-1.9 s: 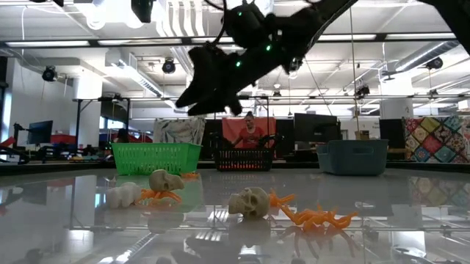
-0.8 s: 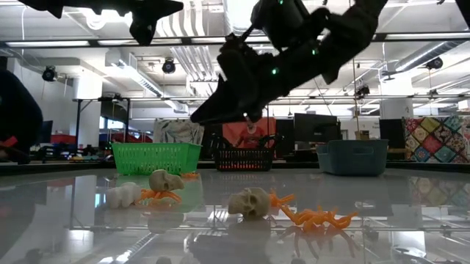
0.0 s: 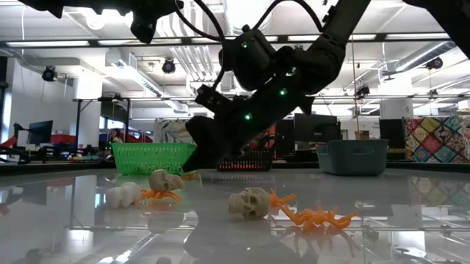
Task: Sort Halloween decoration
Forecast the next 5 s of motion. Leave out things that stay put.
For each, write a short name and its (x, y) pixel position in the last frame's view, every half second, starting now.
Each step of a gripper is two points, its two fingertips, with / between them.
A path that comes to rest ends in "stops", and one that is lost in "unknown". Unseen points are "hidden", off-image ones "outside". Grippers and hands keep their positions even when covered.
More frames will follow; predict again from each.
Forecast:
orange toy spider: (189, 176) (202, 177) (208, 177) (208, 177) (208, 177) (208, 177) (208, 177) (208, 177) hidden hidden hidden
robot's left gripper: (182, 4)/outside (182, 11)/outside (190, 48)/(185, 37) (176, 124)/(172, 124) (184, 167)/(184, 167) (194, 164)/(194, 164) (196, 175)/(196, 175) (194, 177)/(194, 177) (193, 177)/(193, 177) (190, 175)/(190, 175) (189, 172)/(189, 172)
robot's right gripper: (188, 165)/(188, 165) (200, 171)/(200, 170) (232, 127)/(232, 127) (247, 131)/(247, 131) (231, 130)/(231, 130) (218, 138)/(218, 138) (218, 143)/(218, 143) (214, 154)/(219, 152) (203, 179)/(209, 175) (206, 178)/(208, 177) (207, 176)/(208, 175)

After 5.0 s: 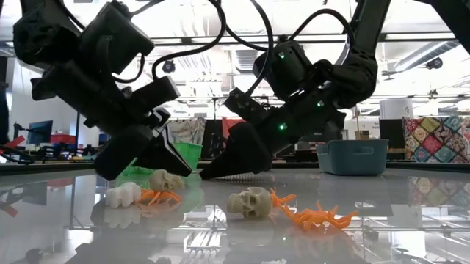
orange toy spider: hidden (221, 147) (242, 130) (249, 139) hidden hidden hidden hidden hidden hidden hidden
robot's left gripper: (189, 172)/(189, 172) (179, 163)/(179, 163) (179, 163)/(179, 163) (179, 163)/(179, 163) (180, 163)/(180, 163) (176, 150)/(176, 150) (171, 112)/(171, 112) (147, 92)/(147, 92) (140, 73)/(133, 66) (164, 114)/(150, 108) (178, 128)/(166, 126)
robot's right gripper: (207, 176)/(208, 175) (213, 150)/(215, 150) (233, 119)/(236, 120) (249, 129)/(254, 132) (245, 118)/(255, 124) (256, 77)/(262, 87) (300, 49)/(304, 67) (406, 51)/(401, 75) (404, 61)/(399, 80) (341, 61)/(343, 71) (330, 53)/(333, 63)

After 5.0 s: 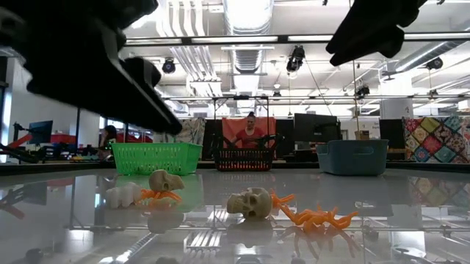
robot's left gripper: (178, 128)/(166, 126) (180, 143)/(171, 142) (180, 172)/(170, 175) (180, 174)/(171, 177) (178, 174)/(175, 175) (184, 136)/(184, 136) (185, 155)/(176, 157) (184, 156)/(177, 157) (183, 158)/(175, 159) (184, 156)/(177, 156) (187, 175)/(180, 178)
robot's right gripper: (330, 53)/(333, 63) (328, 53)/(331, 62) (327, 52)/(330, 62) (327, 52)/(330, 62) (327, 52)/(330, 62) (327, 52)/(330, 62) (327, 52)/(330, 62) (327, 52)/(330, 62) (327, 62)/(330, 70) (327, 65)/(330, 73) (320, 57)/(323, 66)

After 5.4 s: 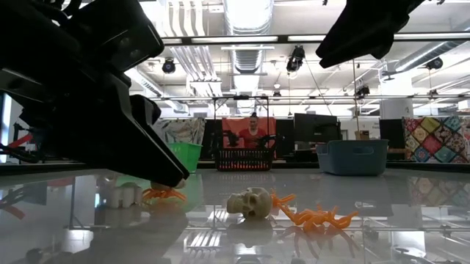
small beige skull: (167, 181) (174, 168) (181, 149) (186, 116) (176, 103) (162, 118) (156, 137) hidden hidden hidden hidden
robot's left gripper: (184, 175)/(180, 177) (187, 157)/(187, 157) (193, 137)/(193, 137) (202, 106)/(202, 106) (182, 88)/(182, 88) (163, 128)/(163, 128) (160, 135)/(160, 135) (161, 145)/(161, 145) (173, 129)/(173, 129) (190, 77)/(190, 75) (200, 37)/(198, 33)
robot's right gripper: (320, 56)/(322, 65) (320, 56)/(322, 65) (320, 56)/(322, 65) (320, 57)/(322, 65) (320, 57)/(322, 65) (319, 56)/(321, 64) (312, 43)/(314, 52) (289, 30)/(296, 44) (298, 27)/(305, 47) (361, 61)/(373, 86) outside

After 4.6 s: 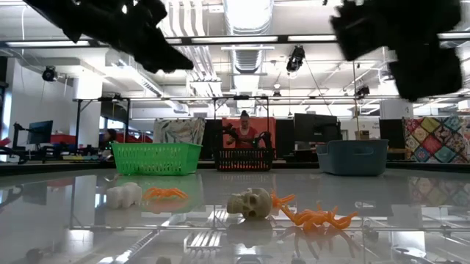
robot's left gripper: (192, 67)/(191, 65) (202, 29)/(199, 24) (206, 29)/(204, 24) (212, 40)/(210, 35) (213, 42)/(211, 38) (236, 58)/(235, 54) (269, 62)/(269, 58) (270, 58)/(270, 54) (270, 57)/(270, 52) (274, 39)/(273, 34) (274, 33)/(275, 28)
robot's right gripper: (397, 69)/(406, 95) outside outside outside outside outside outside outside (435, 137)/(435, 137) outside outside

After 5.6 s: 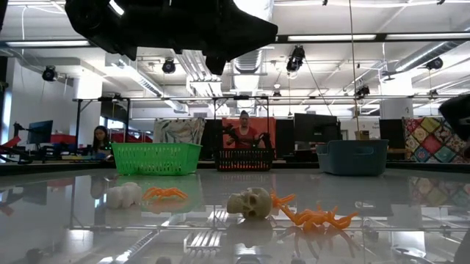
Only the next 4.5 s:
orange toy spider: hidden hidden hidden hidden hidden hidden (445, 154) (369, 76) (290, 52) (259, 103)
robot's left gripper: (273, 35)/(275, 29) (273, 36)/(275, 29) (273, 35)/(275, 29) (273, 34)/(275, 28) (273, 23)/(275, 16) (272, 12)/(274, 4) (271, 4)/outside outside outside (191, 10)/(188, 3)
robot's right gripper: outside outside outside outside outside outside outside (371, 57)/(371, 57) (280, 49)/(280, 49) (254, 103)/(255, 103)

